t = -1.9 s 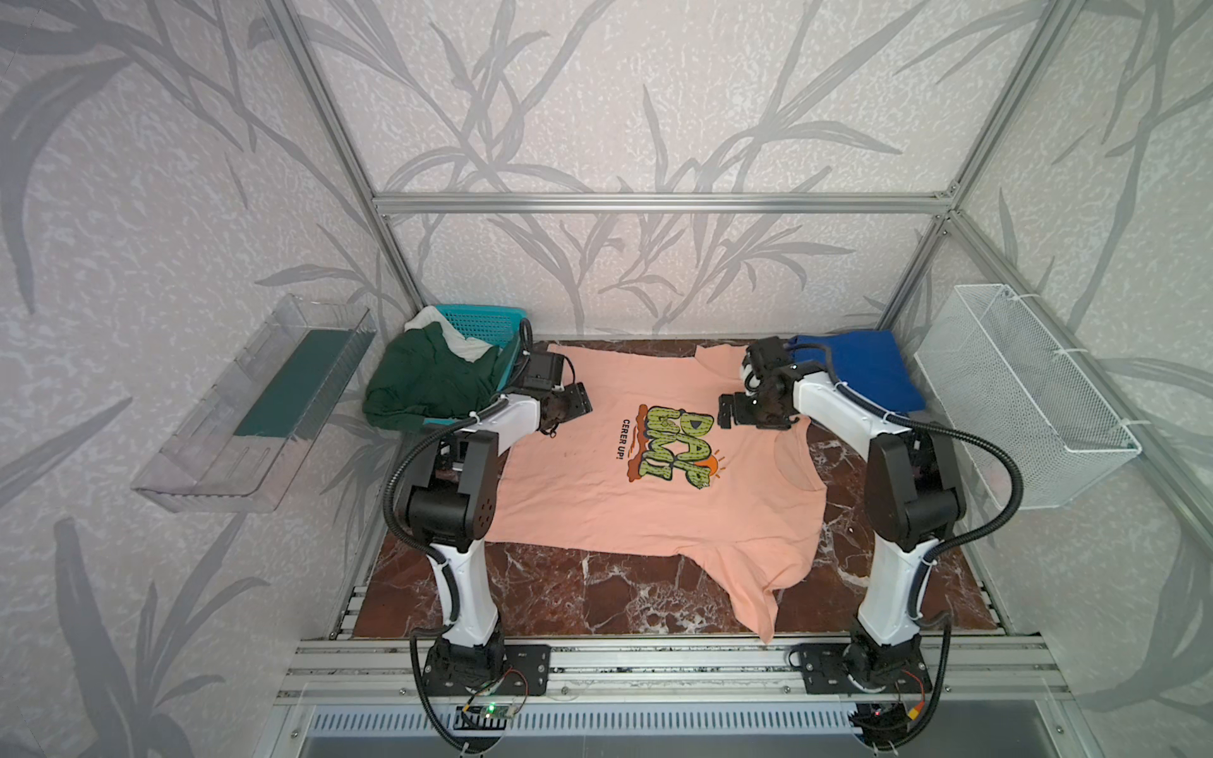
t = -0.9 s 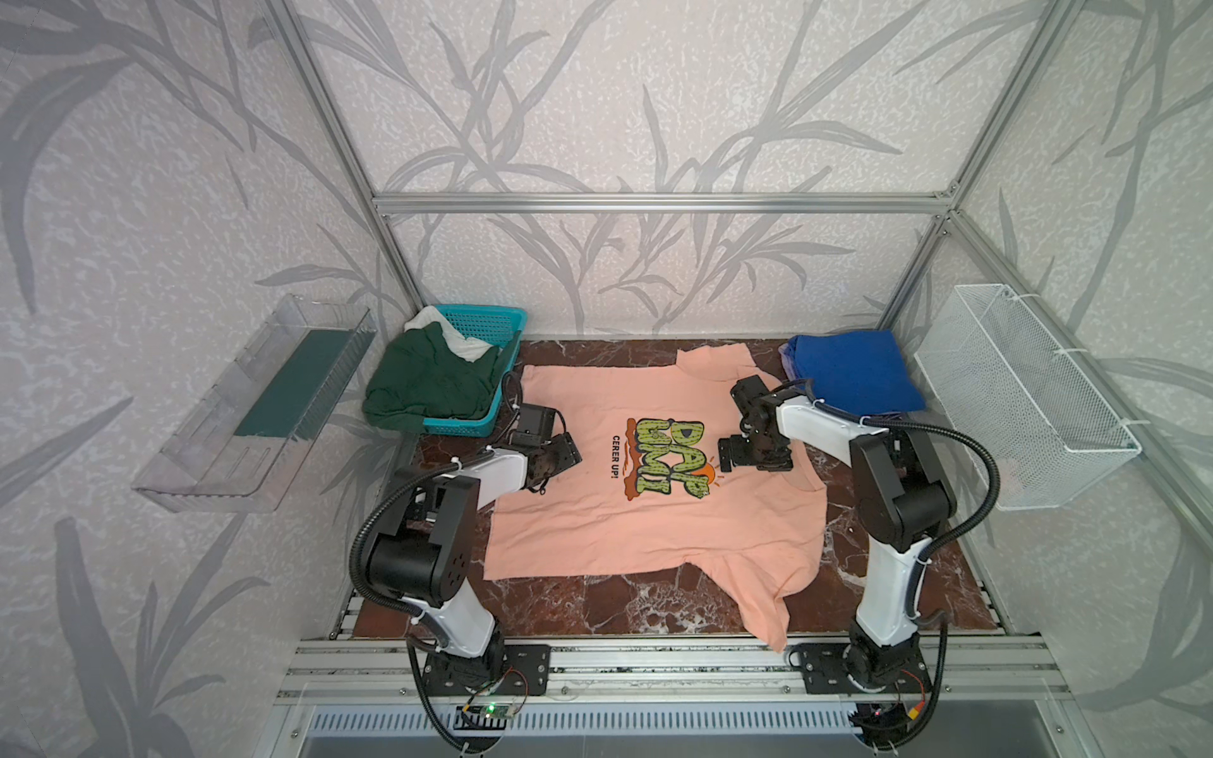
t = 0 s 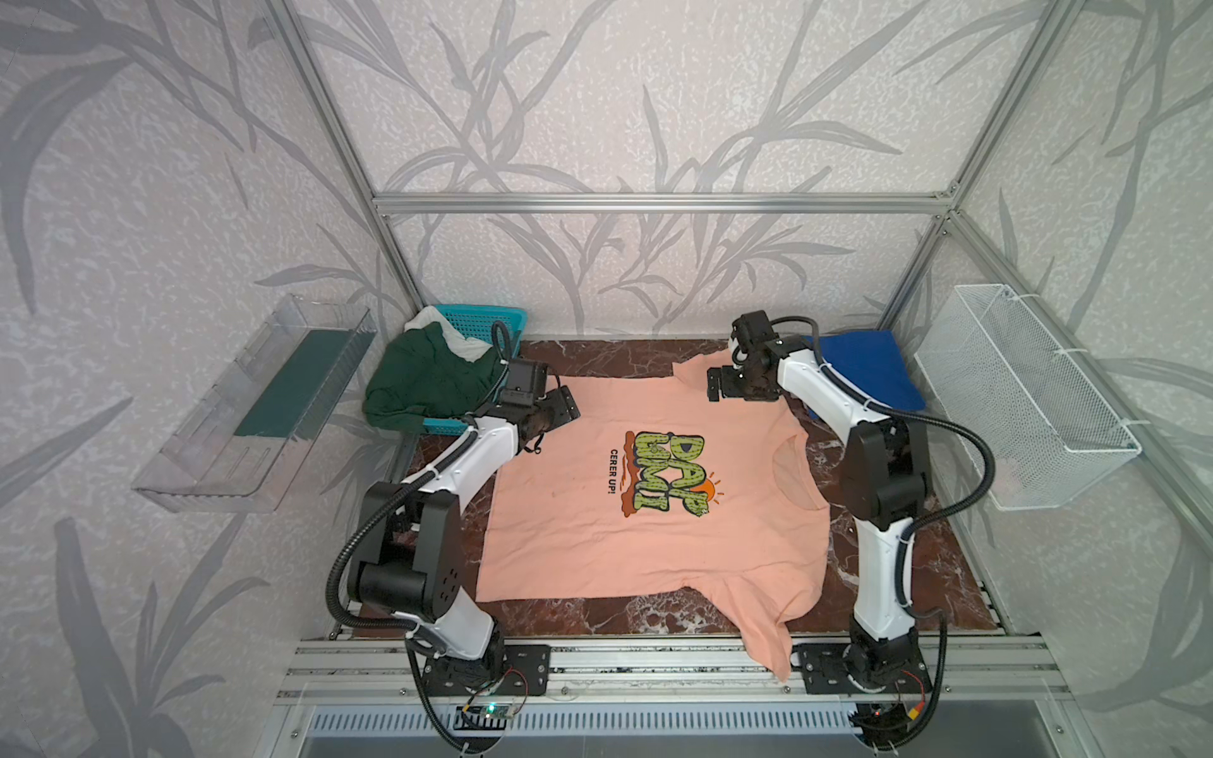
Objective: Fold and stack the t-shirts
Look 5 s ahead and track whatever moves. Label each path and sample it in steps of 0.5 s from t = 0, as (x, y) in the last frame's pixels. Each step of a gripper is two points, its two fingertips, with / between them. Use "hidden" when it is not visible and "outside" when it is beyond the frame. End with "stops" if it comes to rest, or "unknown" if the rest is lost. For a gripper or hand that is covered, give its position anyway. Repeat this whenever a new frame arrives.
robot's left gripper: (541, 420)/(573, 404) (555, 417)/(586, 402) (562, 412)/(592, 397) (562, 410)/(591, 395) (561, 399)/(589, 385) (558, 392)/(586, 377) (550, 391)/(578, 377) (547, 388)/(575, 374) (541, 387)/(569, 374) (530, 380)/(559, 367) (535, 375)/(561, 362)
robot's right gripper: (711, 393)/(752, 393) (719, 358)/(749, 354) (717, 365)/(742, 365) (733, 364)/(734, 364) (735, 365)/(736, 365) (748, 351)/(748, 351) (754, 388)/(754, 388) (765, 398)/(766, 398) stops

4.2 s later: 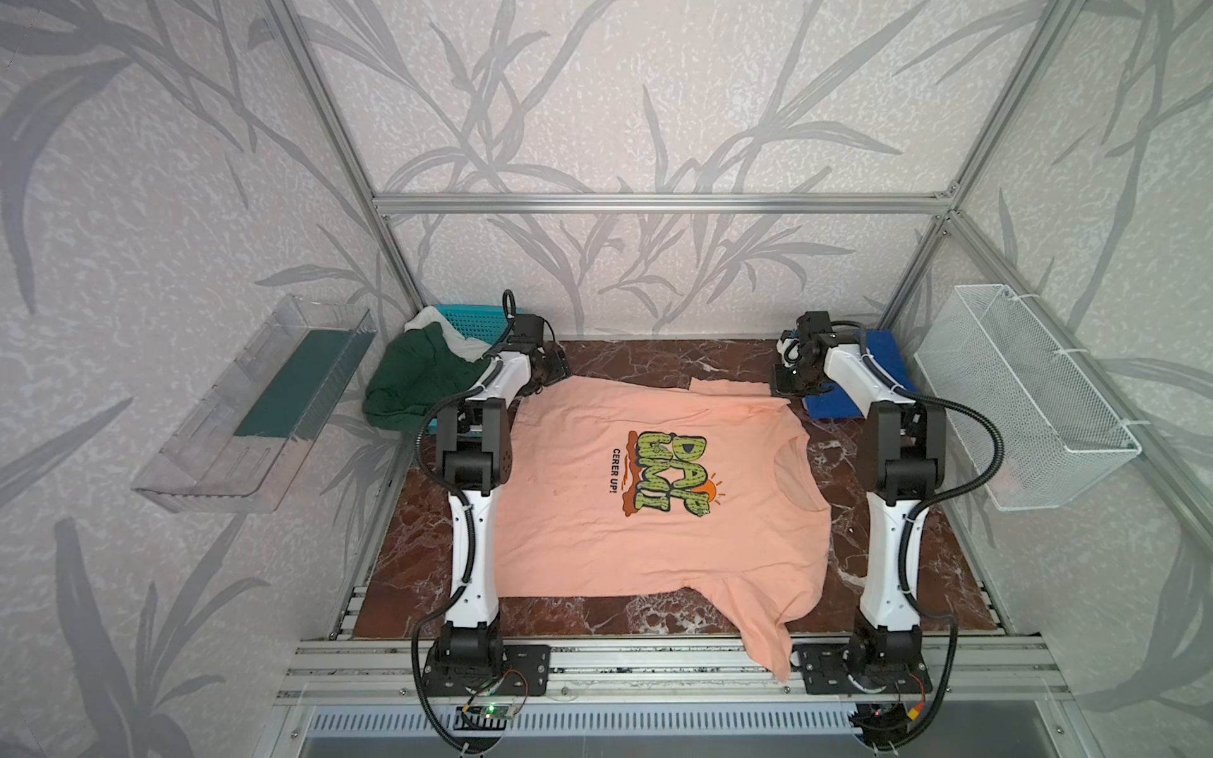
robot's left gripper: (539, 384)/(567, 370) (531, 380)/(560, 367) (540, 374)/(558, 365) (547, 374)/(553, 371) (548, 376)/(548, 375) (542, 380)/(542, 380) (538, 366)/(539, 366) (537, 373)/(537, 373) (532, 377)/(533, 377) (535, 357)/(535, 357) (536, 381)/(537, 381)
robot's right gripper: (776, 393)/(777, 393) (770, 390)/(770, 390) (766, 388)/(767, 388) (764, 380)/(764, 380) (762, 370)/(762, 370) (763, 370)/(763, 371) (764, 370)/(765, 370) (767, 379)/(768, 379) (771, 391)/(771, 391) stops

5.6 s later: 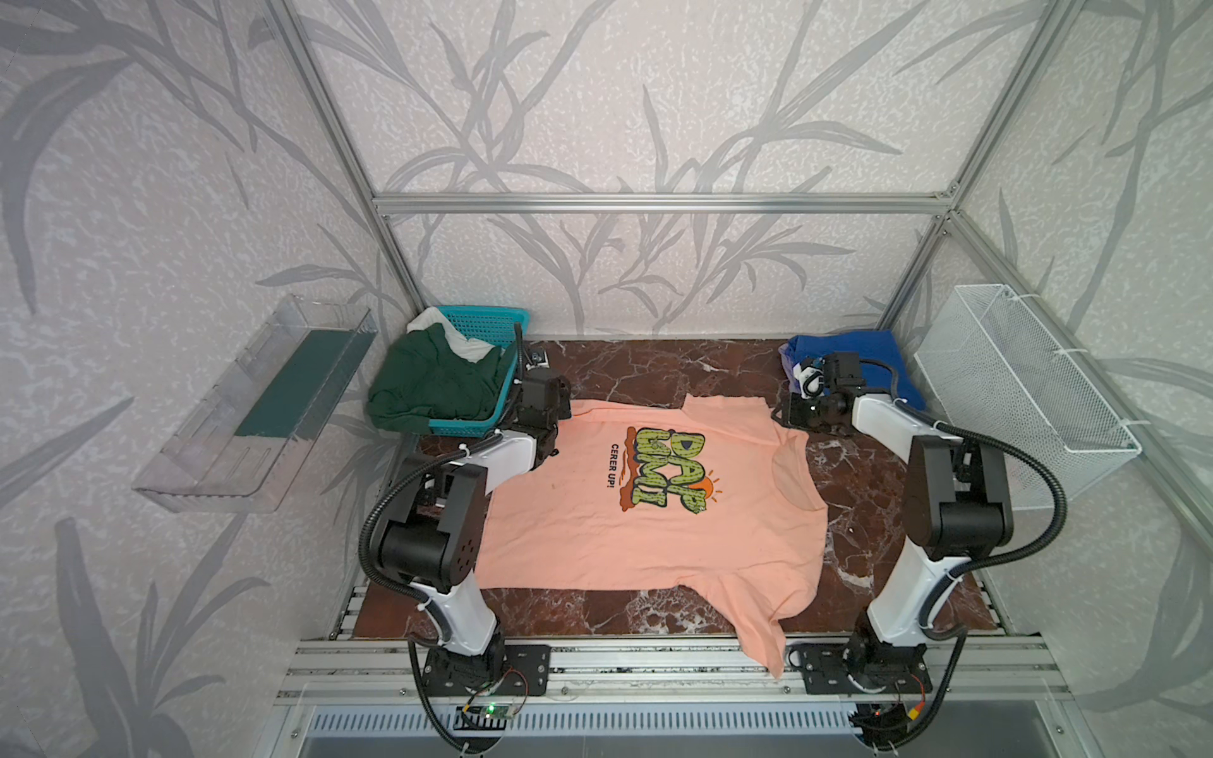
robot's left gripper: (534, 389)/(555, 387) (518, 403)/(554, 396) (517, 409)/(553, 401) (517, 410)/(553, 402) (515, 414)/(552, 405) (507, 432)/(542, 420) (509, 436)/(543, 423) (507, 439)/(541, 426) (500, 440)/(531, 426) (513, 435)/(540, 425) (523, 439)/(539, 432)
robot's right gripper: (772, 415)/(788, 418) (743, 381)/(762, 385) (748, 389)/(770, 392) (747, 395)/(762, 397) (751, 401)/(752, 401) (746, 395)/(746, 395) (718, 448)/(718, 448) (724, 464)/(725, 464) (744, 454)/(745, 454) (755, 443)/(755, 443) (754, 442)/(755, 442)

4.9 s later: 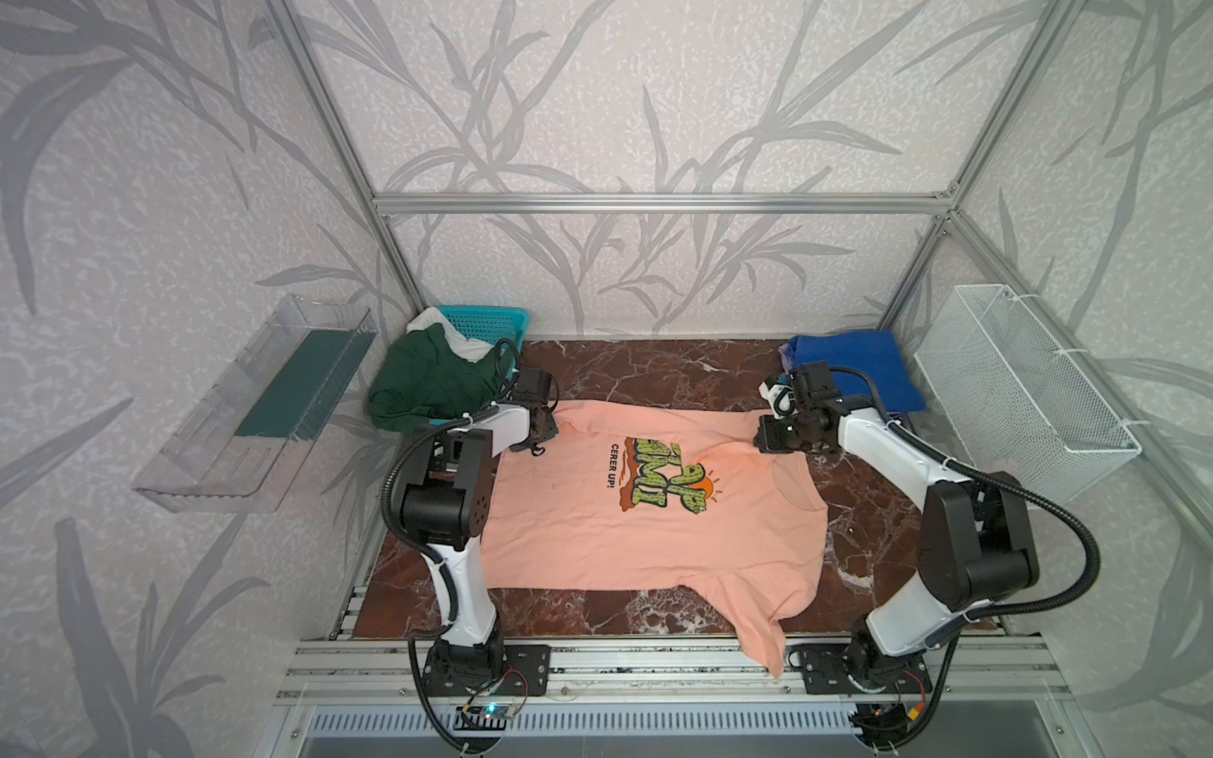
peach printed t-shirt: (658, 506) (658, 506) (658, 506) (658, 506) (658, 506) (663, 500) (673, 491) stops
robot's right gripper: (755, 442)/(756, 442) (756, 442)/(757, 442) (760, 441)/(761, 441) (752, 451)/(763, 452) (765, 443)/(783, 447) (777, 437)/(788, 440) (788, 415)/(789, 415) (763, 405)/(788, 415) (776, 414)/(804, 427) stops

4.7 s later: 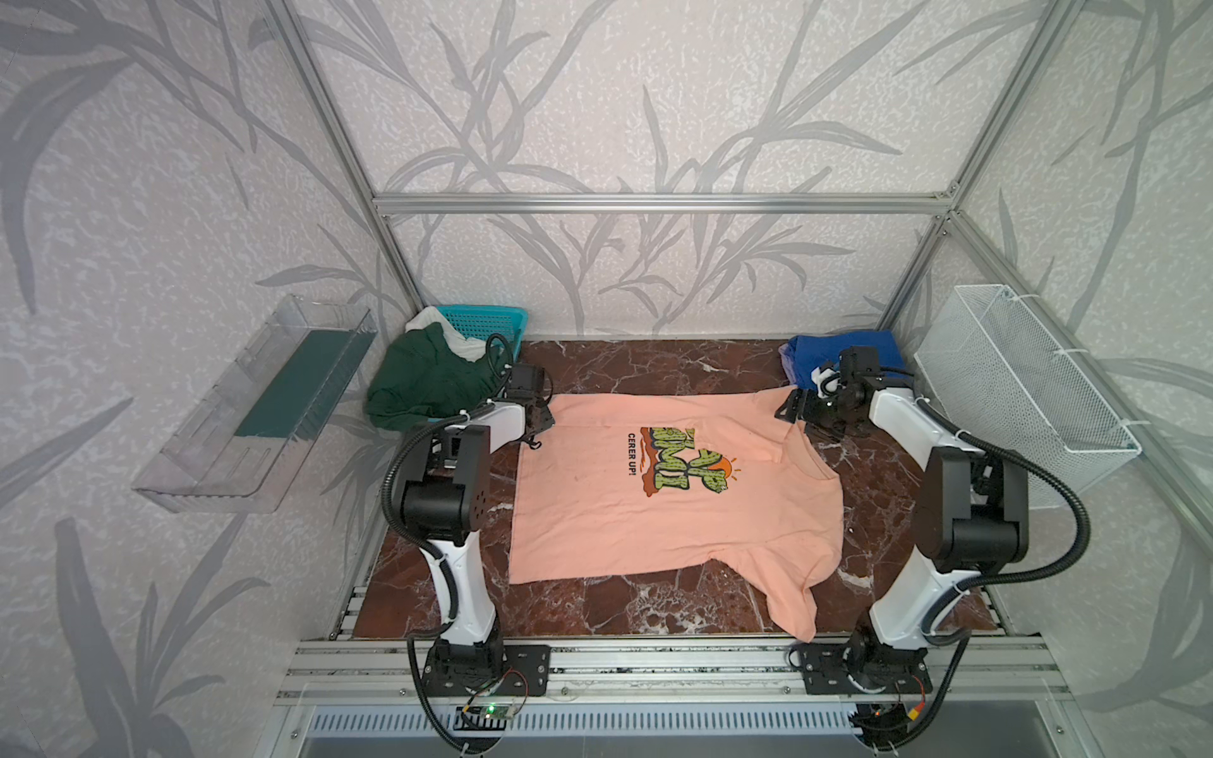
robot's left gripper: (520, 428)/(536, 420) (521, 440)/(545, 429) (525, 433)/(554, 419) (534, 474)/(566, 460) (538, 510)/(569, 495) (524, 547)/(555, 528) (512, 560)/(543, 540) (512, 565)/(541, 548) (526, 559)/(527, 559) (526, 550)/(527, 550) (527, 536)/(527, 536)
robot's right gripper: (777, 415)/(804, 429) (781, 409)/(816, 429) (791, 422)/(829, 444) (780, 470)/(825, 489) (764, 546)/(815, 555) (771, 585)/(821, 590) (790, 596)/(842, 607) (783, 611)/(815, 620) (784, 597)/(785, 598) (783, 543)/(784, 544) (801, 506)/(802, 506)

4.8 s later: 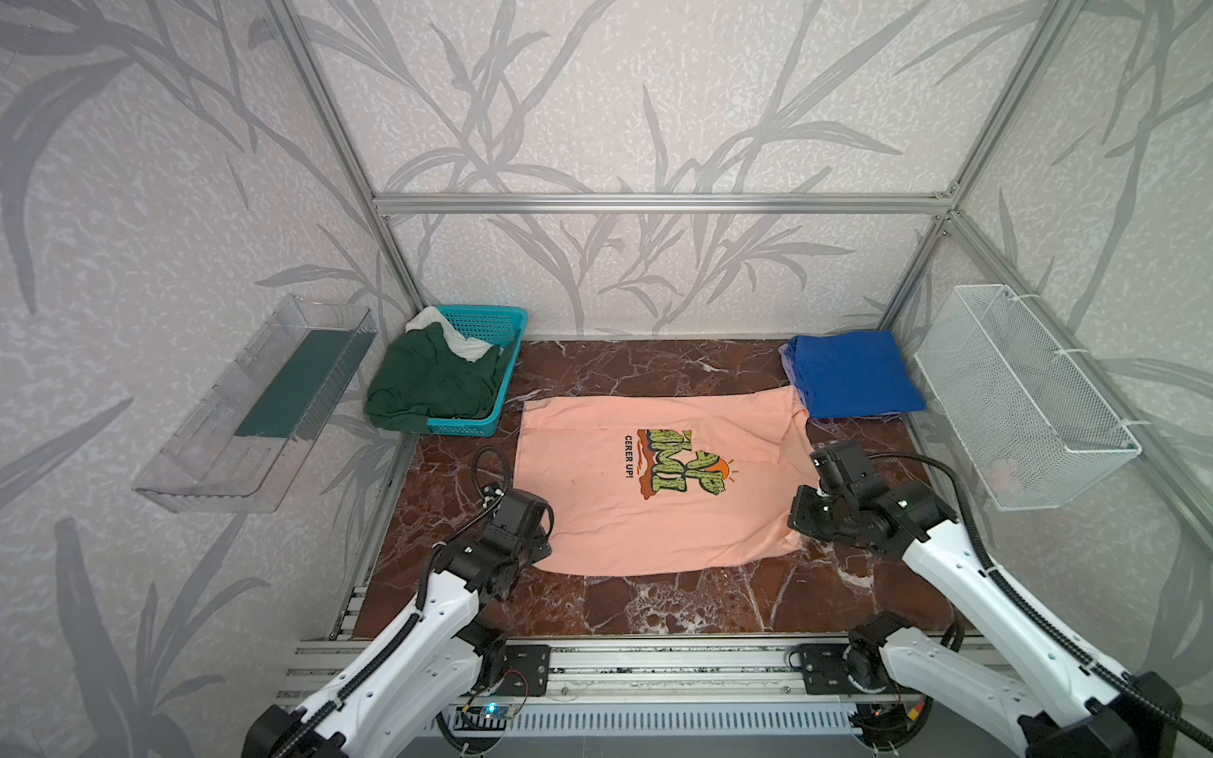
robot's left gripper: (528, 541)/(528, 541) (523, 533)/(523, 533) (521, 531)/(522, 531) (523, 528)/(524, 527) (524, 518)/(525, 518) (514, 508)/(531, 499) (519, 499)/(544, 484) stops
robot's right gripper: (796, 518)/(796, 518) (802, 486)/(803, 487) (793, 467)/(794, 467) (789, 460)/(790, 460) (784, 452)/(785, 452) (780, 445)/(781, 445) (767, 450)/(796, 459) (732, 507)/(751, 515) (724, 512)/(744, 519) (727, 504)/(739, 508) (731, 481)/(732, 482)

